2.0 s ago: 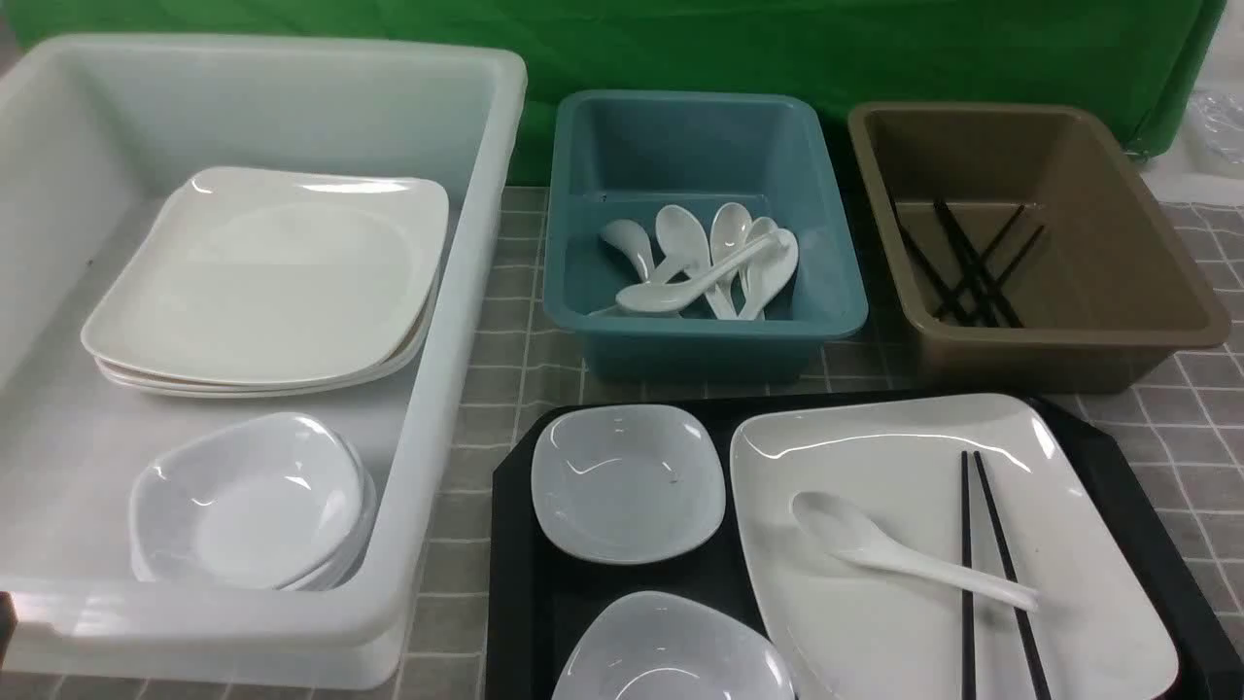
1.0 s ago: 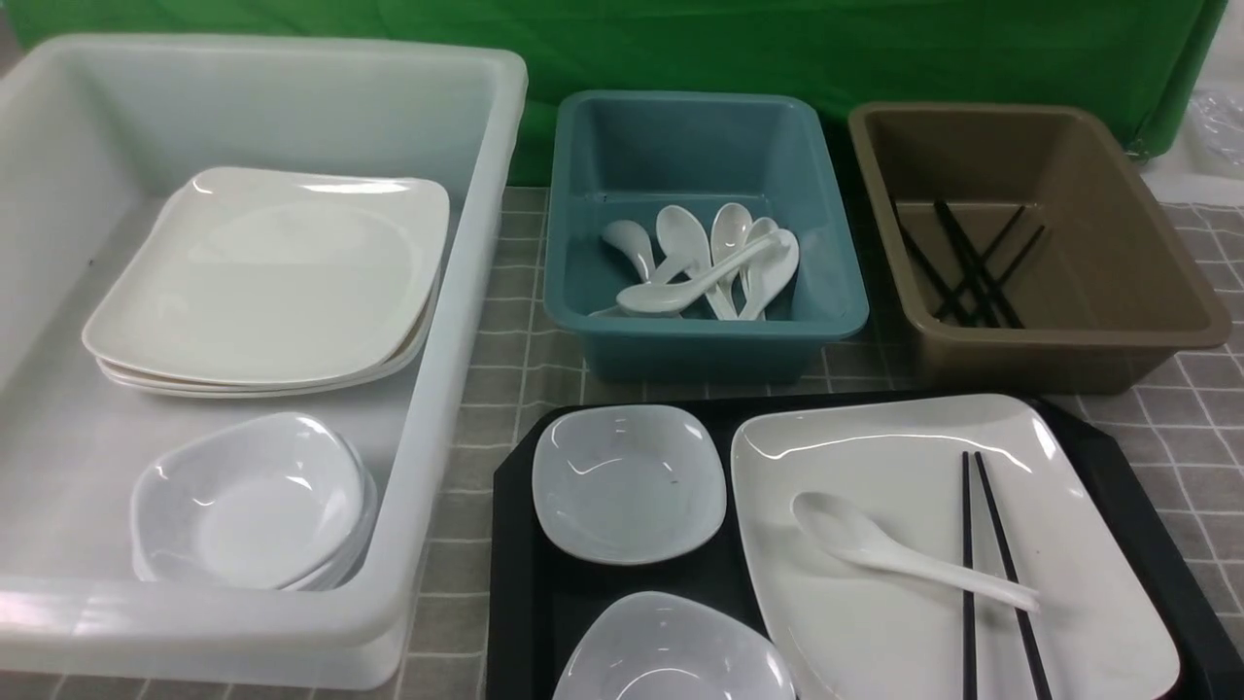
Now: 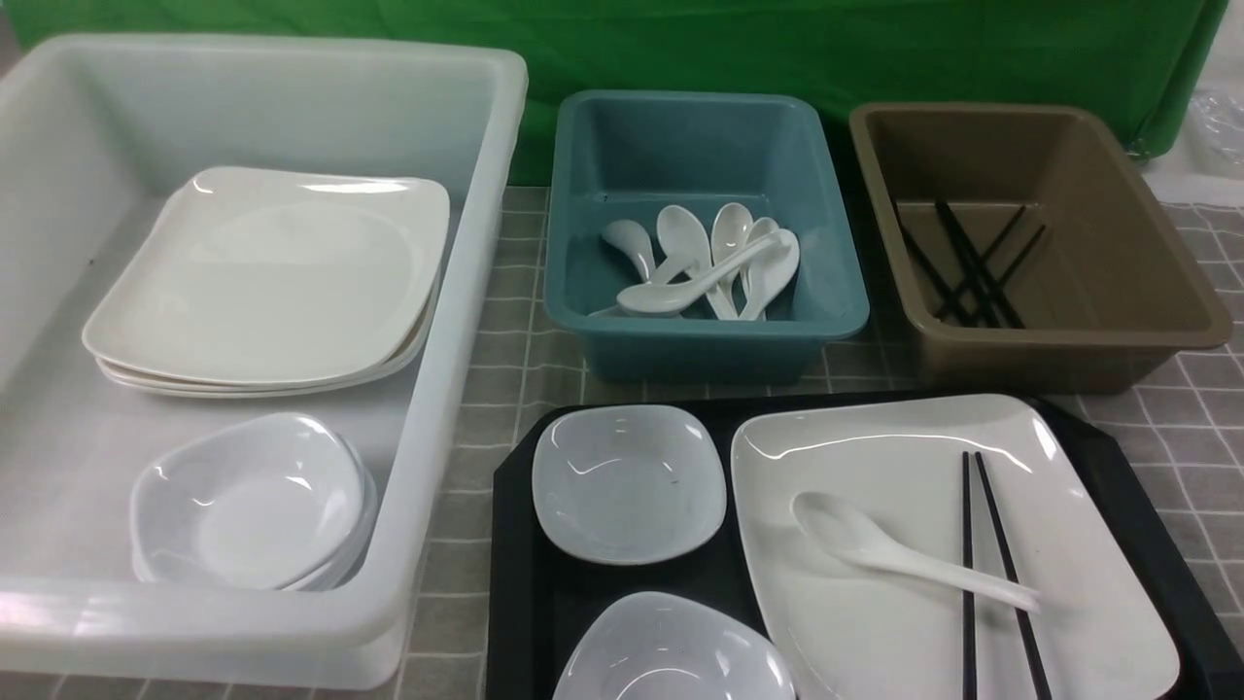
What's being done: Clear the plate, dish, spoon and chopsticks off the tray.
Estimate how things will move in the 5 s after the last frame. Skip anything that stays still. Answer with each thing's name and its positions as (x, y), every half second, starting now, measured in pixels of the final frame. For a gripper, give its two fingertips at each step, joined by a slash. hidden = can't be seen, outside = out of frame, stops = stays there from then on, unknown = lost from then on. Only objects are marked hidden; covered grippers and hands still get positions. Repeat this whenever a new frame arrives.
white soup spoon: (902, 550) (902, 550) (902, 550) (903, 550) (928, 479) (1027, 134) (1044, 130) (777, 78) (688, 278) stops
black chopstick: (1013, 585) (1013, 585) (1013, 585) (1003, 586) (966, 589) stops
robot's left gripper: outside (229, 417)/(230, 417) (556, 605)/(556, 605) (599, 638)/(599, 638) (659, 490)/(659, 490) (709, 283)/(709, 283) (692, 364)/(692, 365) (692, 358)/(692, 359) (672, 419)/(672, 419) (697, 563)/(697, 563) (701, 574)/(701, 574)
robot's right gripper: outside (1086, 463)/(1089, 461) (932, 541)/(938, 535) (865, 604)/(906, 550) (864, 508)/(874, 497) (988, 84)/(1005, 78) (1010, 136)/(1025, 133) (750, 62)/(783, 52) (985, 217)/(1015, 208) (921, 558)/(1030, 545) (936, 606)/(975, 602)

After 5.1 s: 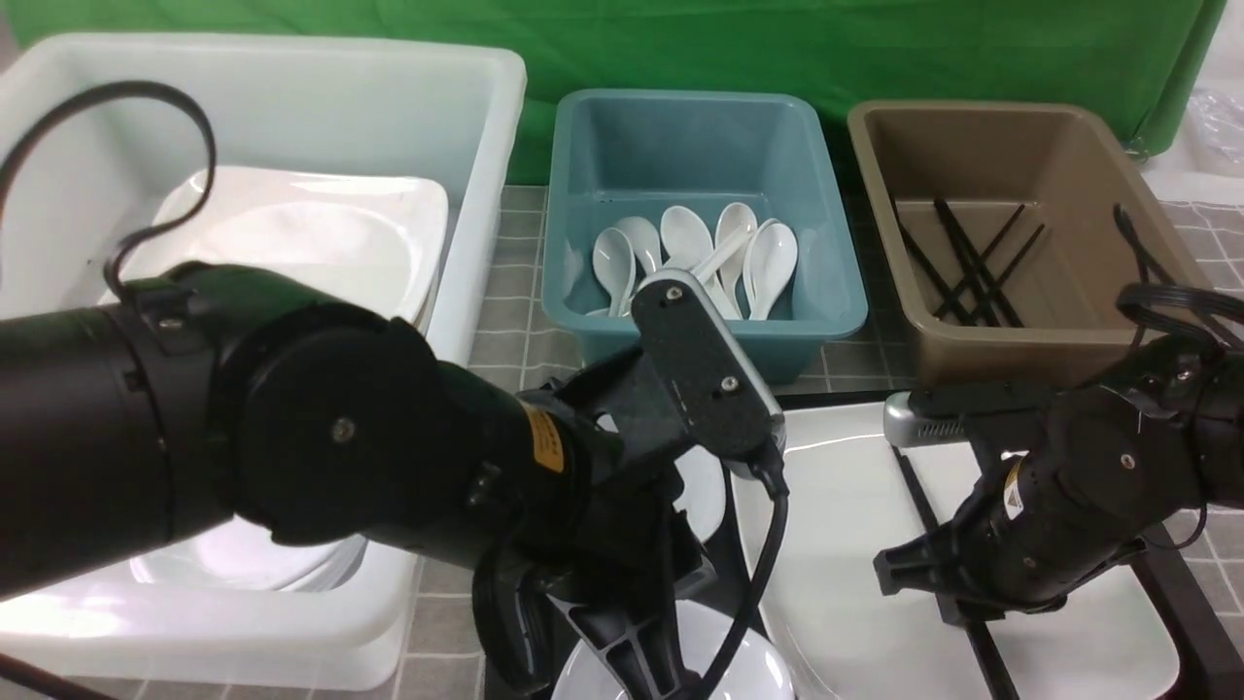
black chopstick: (951, 583) (1007, 327) (975, 293) (943, 259) (943, 259) (943, 259) (943, 259) (943, 259) hidden hidden hidden
black chopstick: (962, 591) (1018, 338) (1024, 303) (1030, 268) (1036, 270) (1036, 270) (1036, 270) (1036, 270) hidden hidden (1036, 270)
small white dish: (673, 673) (673, 673) (673, 673) (673, 673) (673, 673) (671, 673) (668, 647) (679, 601) (487, 372) (319, 325) (262, 466)
robot's left gripper: (700, 575)/(700, 576) (759, 295)/(759, 295) (769, 275)/(769, 275) (649, 476)/(649, 476) (607, 590)/(613, 593) (586, 595)/(655, 631) (607, 621)/(625, 630) (617, 545)/(622, 548) (480, 302)/(486, 303) (11, 330)/(17, 327) (73, 471)/(105, 455)
robot's right gripper: (945, 604)/(965, 601) (981, 305)/(1004, 303) (1045, 108)/(1065, 110) (1128, 164)/(1182, 166) (971, 525)/(973, 523) (942, 583)/(945, 581) (933, 548)/(935, 546) (928, 524)/(931, 522) (920, 370)/(923, 368) (469, 378)/(472, 374) (398, 392)/(402, 388)

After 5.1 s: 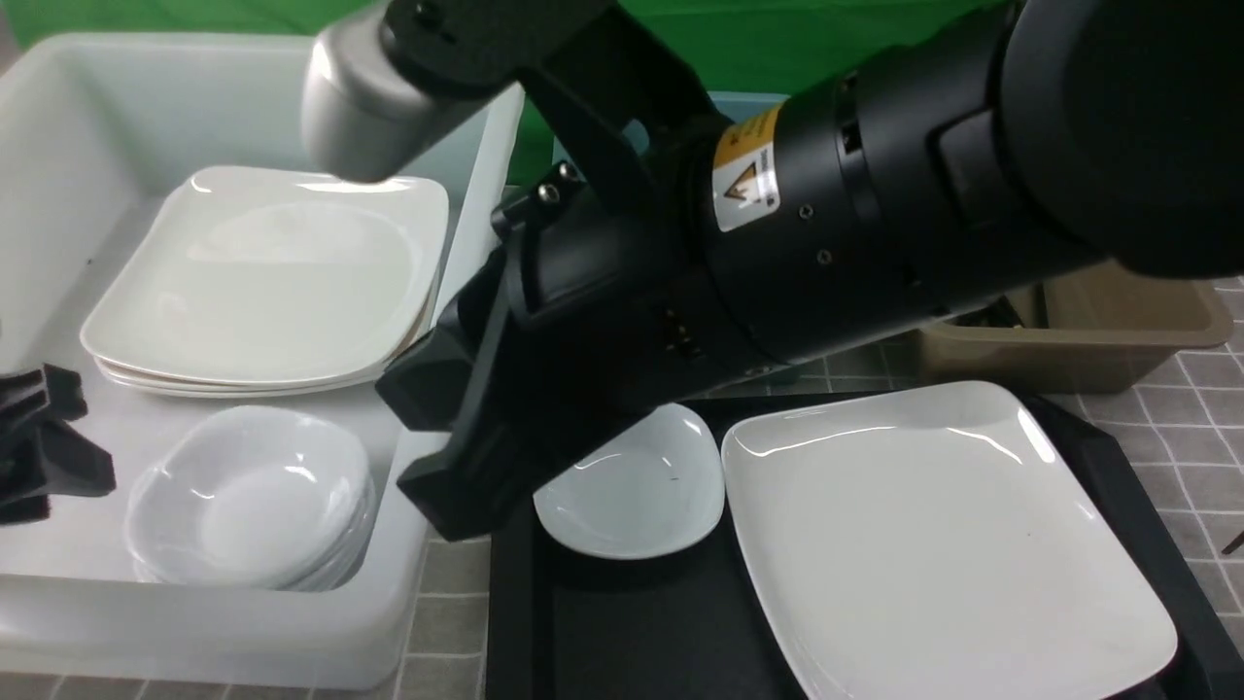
small white dish: (628, 478) (628, 478) (628, 478) (626, 473) (622, 459) (549, 213) (405, 302) (259, 467) (237, 492) stops
robot's left gripper: (52, 486)/(104, 463) (219, 329)/(232, 325) (638, 518)/(651, 525) (644, 514)/(705, 577) (669, 510)/(680, 521) (620, 223)/(625, 226) (187, 308)/(192, 310) (285, 431)/(302, 437) (218, 361)/(305, 392) (644, 396)/(645, 396) (747, 450)/(806, 478)
robot's right gripper: (399, 395)/(403, 391) (716, 306)/(719, 303) (1036, 411)/(1039, 409) (1117, 434)/(1120, 431) (1134, 416)/(1138, 414) (970, 294)/(973, 293) (566, 328)/(569, 326) (504, 227)/(508, 224) (698, 182)/(701, 180) (1221, 160)/(1225, 159) outside

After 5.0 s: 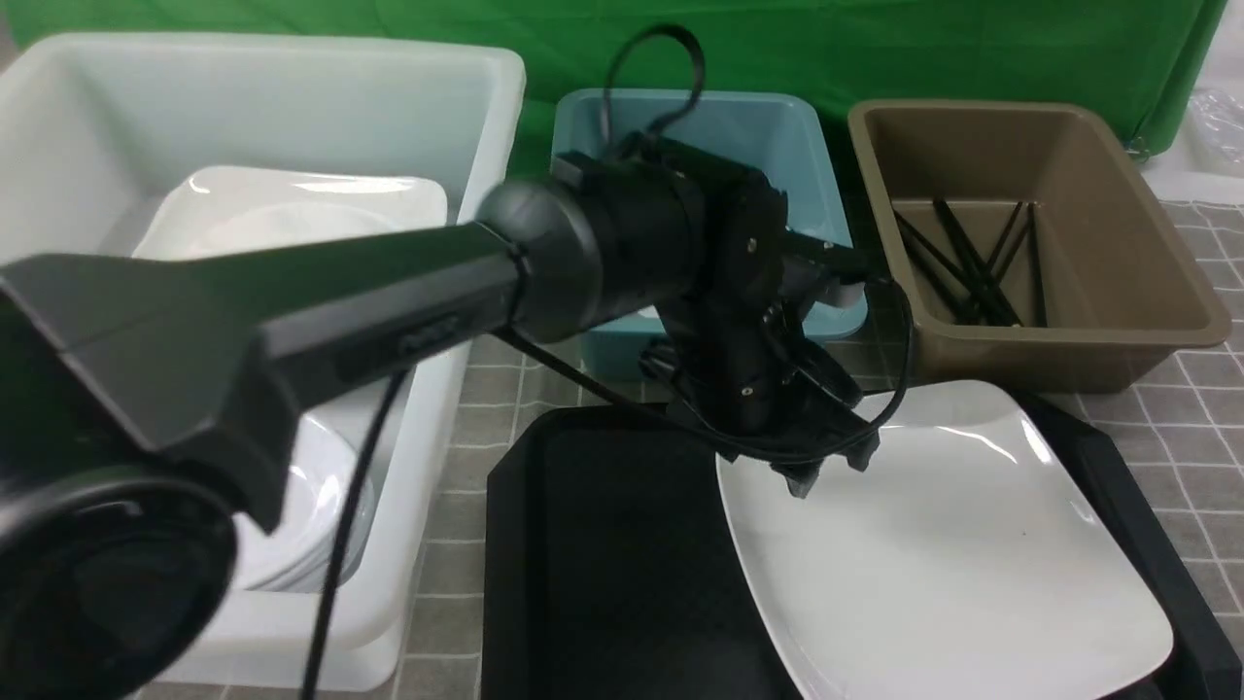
large white square plate: (939, 546) (937, 551) (947, 556) (934, 533) (730, 226) (463, 166) (187, 179) (226, 229) (266, 268) stops
robot's left gripper: (747, 450)/(806, 478) (691, 433)/(766, 456) (739, 460)/(797, 473) (794, 387)/(802, 388) (573, 19)/(578, 18) outside outside (80, 283)/(96, 259) (38, 317)/(105, 268) (171, 128)/(178, 126) (418, 230)/(419, 230)
robot's right gripper: outside outside outside outside (1099, 164)/(1101, 161) (648, 51)/(652, 48) (410, 75)/(414, 73) (407, 82)/(412, 79) (427, 139)/(432, 136) outside outside

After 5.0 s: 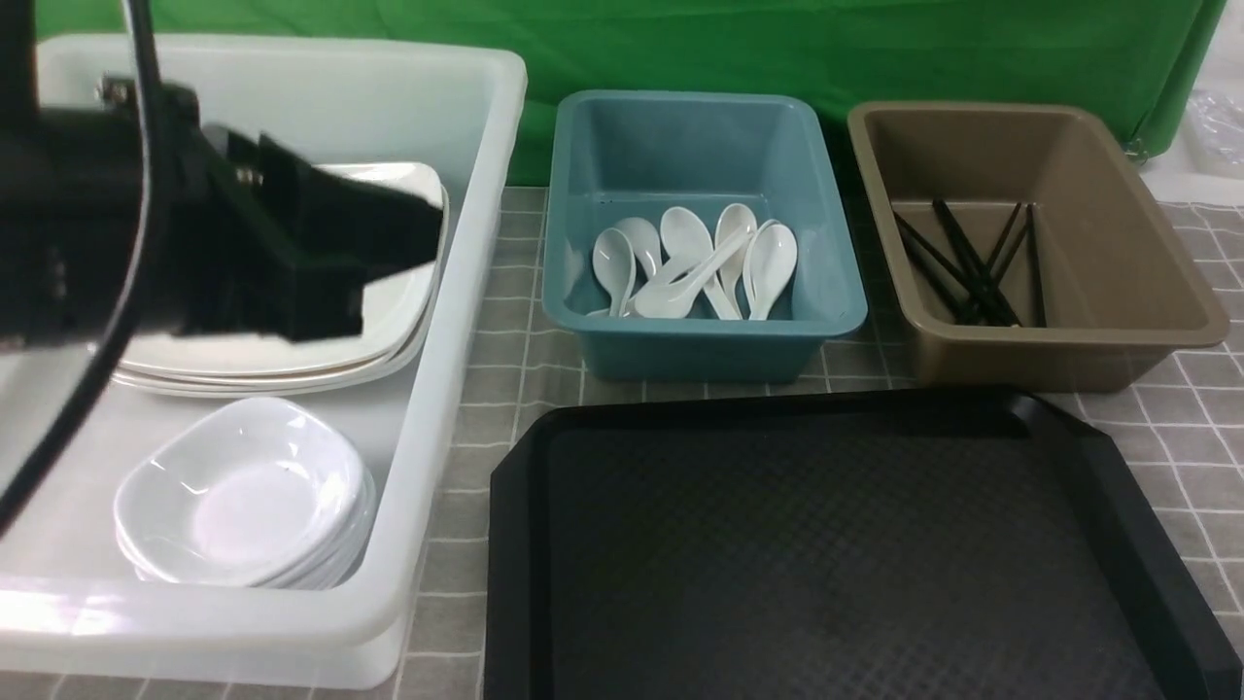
robot's left gripper: (418, 230)/(419, 230) (390, 357)/(390, 357) (363, 319)/(363, 319) (312, 286)/(312, 286) (205, 286)/(206, 286) outside outside stops

